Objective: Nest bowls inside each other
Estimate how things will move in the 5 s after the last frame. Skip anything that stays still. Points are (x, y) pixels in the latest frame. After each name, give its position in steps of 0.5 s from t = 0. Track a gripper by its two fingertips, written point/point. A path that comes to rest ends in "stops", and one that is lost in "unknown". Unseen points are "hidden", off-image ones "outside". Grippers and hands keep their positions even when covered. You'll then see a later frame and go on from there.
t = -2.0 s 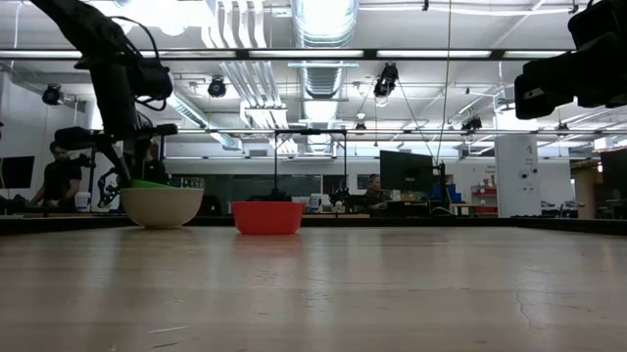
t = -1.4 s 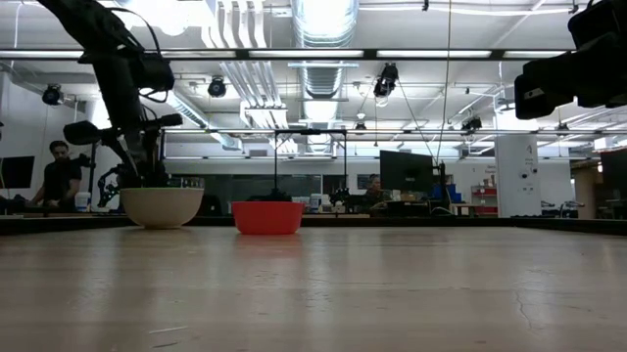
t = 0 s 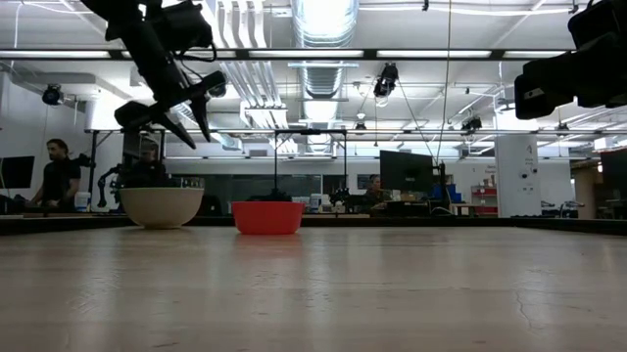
left gripper: (195, 149)/(209, 142) (204, 147)/(218, 139) (218, 169)/(233, 161) (229, 177)/(245, 173) (222, 188)/(239, 184) (227, 195)/(243, 190) (230, 202)/(246, 197) (233, 211)/(247, 206) (234, 214)/(249, 210) (235, 211)/(246, 208) (236, 208)/(242, 205)

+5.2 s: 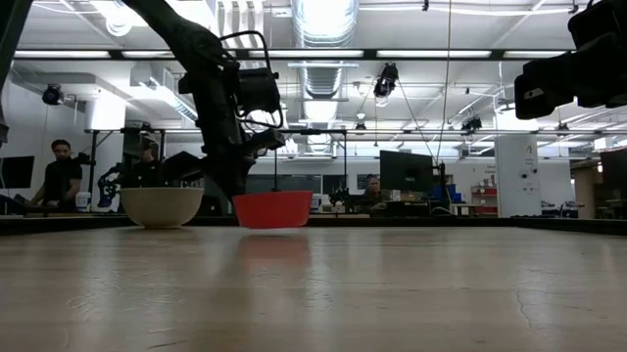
red bowl: (272, 209) (266, 188) (264, 165) (258, 151) (246, 149) (230, 152) (213, 157) (198, 156) (185, 154) (174, 154) (167, 157)
left gripper: (236, 206)/(241, 204) (232, 185)/(237, 183) (232, 165)/(237, 163) (227, 154)/(232, 152) (216, 151)/(220, 149) (199, 152)/(204, 150) (181, 154)/(186, 153) (166, 152)/(171, 152) (152, 150)/(157, 150) (142, 150)/(147, 150) (136, 151)/(141, 151)

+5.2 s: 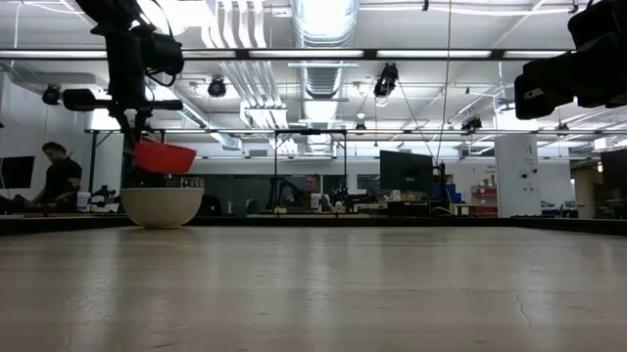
red bowl: (165, 157) (166, 173) (166, 185) (166, 192) (162, 194) (161, 194) (159, 194) (158, 192) (157, 199) stops
left gripper: (133, 152)/(138, 152) (133, 170)/(138, 170) (134, 181)/(139, 181) (134, 188)/(139, 188) (132, 188)/(143, 187) (133, 183)/(146, 181) (133, 178)/(148, 175) (133, 171)/(149, 168) (127, 172)/(145, 169) (139, 159)/(157, 155) (162, 137)/(178, 132)

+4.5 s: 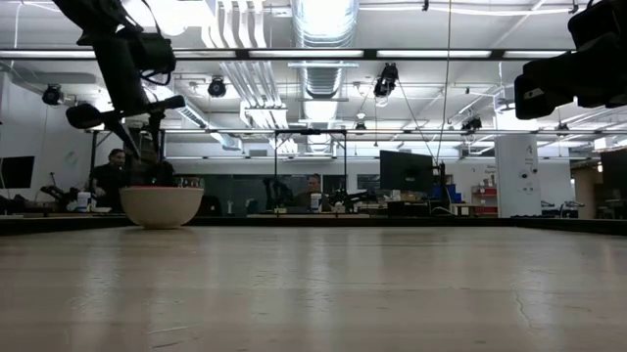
left gripper: (140, 158)/(158, 154) (163, 135)/(180, 131) (189, 113)/(202, 104) (214, 94)/(221, 82) (227, 73)/(232, 60) (226, 54)/(227, 40) (218, 37)/(217, 21) (201, 35)/(196, 19) (173, 30)/(167, 13) (157, 34)/(150, 16) (161, 60)/(154, 43)

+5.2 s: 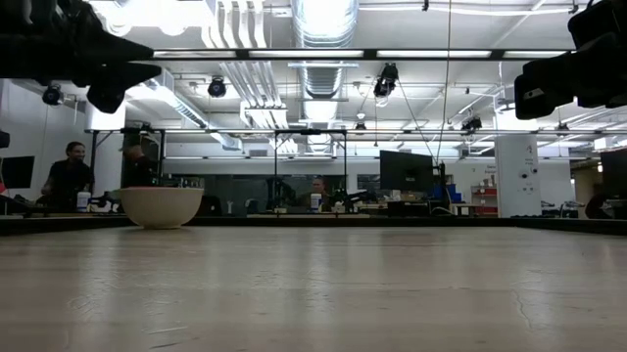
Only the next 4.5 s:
left gripper: (163, 70)/(155, 54) (167, 91)/(161, 74) (171, 106)/(165, 88) stops

